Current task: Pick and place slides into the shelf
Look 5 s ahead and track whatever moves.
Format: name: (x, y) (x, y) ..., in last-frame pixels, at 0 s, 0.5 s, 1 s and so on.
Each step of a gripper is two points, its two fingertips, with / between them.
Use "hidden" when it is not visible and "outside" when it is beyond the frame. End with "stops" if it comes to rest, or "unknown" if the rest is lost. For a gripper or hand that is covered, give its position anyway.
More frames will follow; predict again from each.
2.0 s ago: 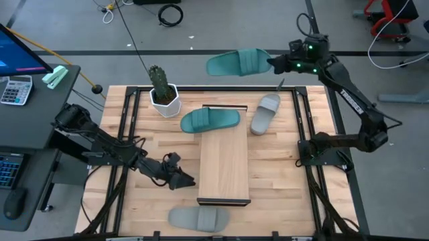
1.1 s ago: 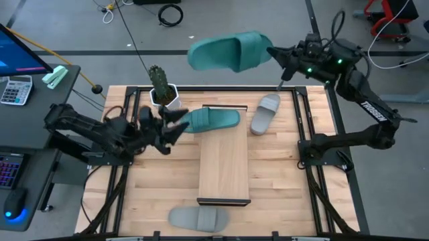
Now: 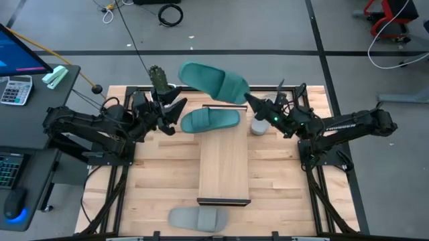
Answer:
teal slide sandal: (214, 82) (218, 78) (216, 80) (215, 80) (210, 85) (205, 89) (202, 94) (198, 102) (189, 118) (187, 129) (191, 131)
robot's left gripper: (182, 88)/(186, 99) (180, 83)/(185, 93) (186, 78)/(191, 88) (188, 80)/(192, 91) (187, 78)/(192, 89) (186, 76)/(190, 85) (186, 78)/(187, 81) (179, 76)/(180, 79) (185, 101)/(185, 104) (197, 121)/(195, 124) (208, 126)/(206, 129)
robot's right gripper: (245, 94)/(245, 94) (247, 91)/(247, 91) (244, 91)/(244, 91) (244, 90)/(244, 90) (243, 90)/(243, 90) (235, 97)/(235, 97) (231, 108)/(231, 107) (236, 119)/(235, 117) (248, 126)/(246, 122) (239, 122)/(238, 115) (229, 114)/(230, 107)

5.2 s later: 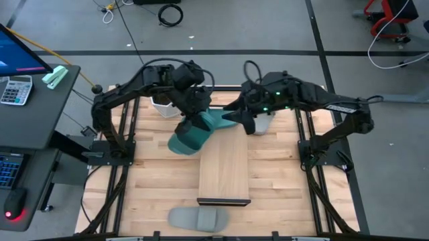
teal slide sandal: (192, 132) (192, 131) (192, 129) (192, 132) (199, 127) (210, 125) (222, 125) (234, 125) (225, 130) (210, 138) (210, 140)
robot's left gripper: (211, 127)/(209, 130) (211, 126)/(209, 129) (211, 124)/(210, 127) (211, 122)/(210, 126) (213, 107)/(210, 117) (200, 93)/(200, 99) (182, 94)/(183, 97) (170, 97)/(172, 99) (159, 102)/(160, 103) (155, 100)/(157, 101) (156, 100)/(157, 101)
robot's right gripper: (222, 118)/(224, 110) (214, 123)/(215, 112) (207, 126)/(208, 116) (207, 121)/(207, 117) (215, 116)/(215, 112) (235, 85)/(237, 83) (257, 92)/(259, 90) (264, 113)/(267, 112) (243, 131)/(244, 132) (235, 134)/(235, 136) (234, 135)/(235, 136)

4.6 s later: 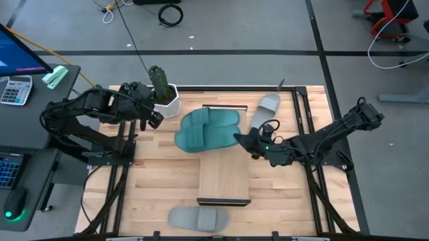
robot's left gripper: (156, 100)/(157, 101) (156, 100)/(157, 101) (156, 100)/(157, 100) (158, 99)/(159, 100) (159, 99)/(160, 101) (165, 105)/(166, 106) stops
robot's right gripper: (234, 135)/(234, 136) (234, 135)/(235, 137) (235, 135)/(237, 136) (236, 135)/(238, 137) (237, 137)/(239, 139) (236, 139)/(239, 141) (234, 138)/(238, 140) (234, 141)/(239, 143) (235, 144)/(240, 147) (237, 146)/(241, 148) (239, 143)/(244, 145)

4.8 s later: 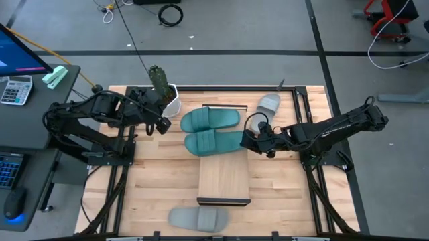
robot's left gripper: (166, 105)/(167, 106) (168, 105)/(169, 106) (168, 105)/(169, 106) (168, 105)/(169, 106) (170, 113)/(171, 114) (175, 142)/(176, 143) (185, 161)/(186, 163) (188, 157)/(190, 158) (188, 153)/(189, 154) (185, 156)/(187, 159) (182, 149)/(185, 152)
robot's right gripper: (240, 144)/(244, 146) (237, 139)/(241, 141) (237, 140)/(243, 143) (240, 140)/(248, 143) (265, 135)/(271, 138) (272, 136)/(278, 135) (272, 137)/(278, 135) (272, 138)/(278, 136) (272, 139)/(278, 137) (275, 137)/(281, 135) (278, 120)/(286, 118)

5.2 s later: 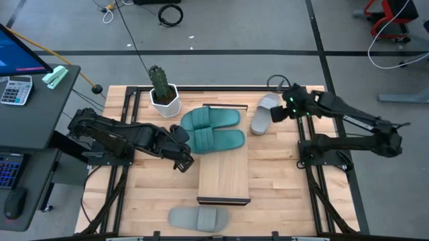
gray slide sandal: (265, 114) (265, 114) (265, 114) (265, 114) (265, 114) (265, 114) (262, 119) (259, 125) (258, 127) stops
robot's left gripper: (182, 149)/(185, 152) (180, 155)/(182, 158) (178, 159)/(180, 162) (175, 158)/(177, 161) stops
robot's right gripper: (275, 114)/(282, 112) (271, 107)/(278, 105) (276, 100)/(282, 100) (274, 105)/(279, 105) (269, 105)/(274, 105) (271, 101)/(277, 101) (264, 106)/(269, 105) (263, 112)/(267, 111) (266, 116)/(267, 116) (265, 114)/(266, 114) (262, 116)/(266, 114)

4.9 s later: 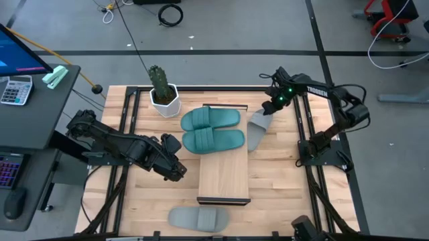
gray slide sandal: (258, 129) (257, 129) (258, 129) (271, 97) (273, 95) (275, 103) (271, 129) (257, 151) (243, 165) (235, 166) (232, 160)
robot's left gripper: (175, 158)/(176, 159) (175, 158)/(177, 159) (175, 158)/(177, 159) (176, 157)/(177, 158) (176, 154)/(177, 155) (171, 148)/(172, 149) (172, 142)/(173, 144) (173, 141)/(174, 142) (175, 139)/(176, 140) stops
robot's right gripper: (263, 115)/(266, 113) (258, 123)/(262, 121) (259, 123)/(259, 123) (276, 95)/(277, 95) (281, 79)/(282, 79) (289, 102)/(290, 103) (277, 132)/(277, 132) (271, 150)/(272, 150) (256, 166)/(256, 166) (245, 167)/(245, 167) (242, 159)/(243, 159)

